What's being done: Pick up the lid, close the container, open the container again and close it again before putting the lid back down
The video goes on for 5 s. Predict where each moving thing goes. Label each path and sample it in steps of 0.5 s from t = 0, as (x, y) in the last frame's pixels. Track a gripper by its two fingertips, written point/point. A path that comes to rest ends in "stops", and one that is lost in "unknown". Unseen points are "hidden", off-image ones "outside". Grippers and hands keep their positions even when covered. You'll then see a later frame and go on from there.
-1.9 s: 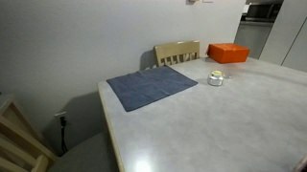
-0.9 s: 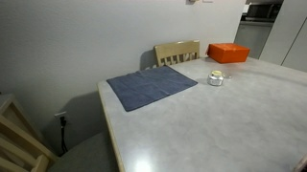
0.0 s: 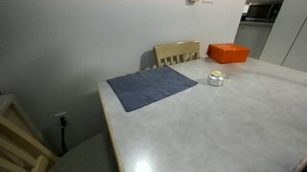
gripper: outside outside/(300, 1) (282, 17)/(271, 15) (276, 24)/(264, 23) (272, 30)/(258, 29) (263, 46)/(248, 46) (259, 48)/(244, 48) (252, 50)/(238, 52) (243, 54)/(232, 55) (239, 58)/(225, 59) (235, 65)/(221, 67)

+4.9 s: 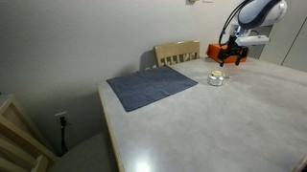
clear glass lid: (226, 75) (226, 75) (226, 75) (226, 75) (226, 75) (226, 75) (225, 75) (224, 74) (221, 70) (218, 67) (217, 71)
gripper: (236, 65)/(222, 66) (234, 66)/(221, 68) (234, 71)/(220, 73) (233, 74)/(220, 75) (234, 73)/(220, 75) (234, 74)/(220, 75) (231, 75)/(220, 76) (229, 75)/(220, 76) (226, 66)/(217, 67) (223, 65)/(213, 66) (221, 71)/(213, 73)

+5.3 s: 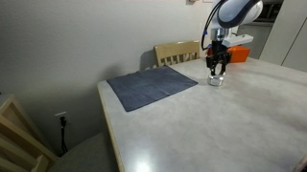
gripper: (222, 72)/(214, 75) (223, 71)/(215, 74) (223, 70)/(214, 73) (222, 68)/(215, 71) (220, 70)/(214, 72) (220, 70)/(214, 73) (221, 71)/(214, 74) (221, 72)/(214, 75) (223, 72)/(214, 77) (221, 68)/(211, 74) (222, 63)/(212, 68)

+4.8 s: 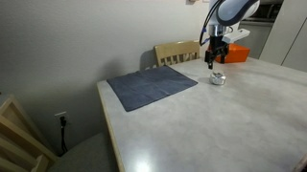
clear glass lid: (218, 75) (219, 75) (219, 74) (219, 74) (220, 74) (219, 74) (218, 74) (218, 75) (218, 74) (219, 70) (223, 64)
gripper: (222, 64)/(211, 69) (223, 65)/(213, 70) (225, 68)/(215, 73) (226, 69)/(217, 74) (226, 71)/(217, 76) (224, 70)/(215, 75) (222, 71)/(215, 75) (221, 73)/(215, 76) (221, 72)/(215, 75) (221, 68)/(215, 71) (225, 63)/(219, 65)

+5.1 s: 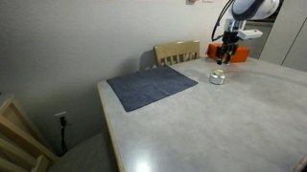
clear glass lid: (223, 64) (231, 64) (230, 71) (228, 74) (226, 75) stops
gripper: (227, 63)/(220, 64) (235, 63)/(227, 65) (235, 70)/(226, 72) (231, 73)/(223, 74) (229, 73)/(221, 75) (229, 73)/(219, 75) (228, 72)/(217, 74) (222, 67)/(211, 69) (226, 65)/(214, 67) (229, 69)/(217, 71) (230, 72)/(218, 74)

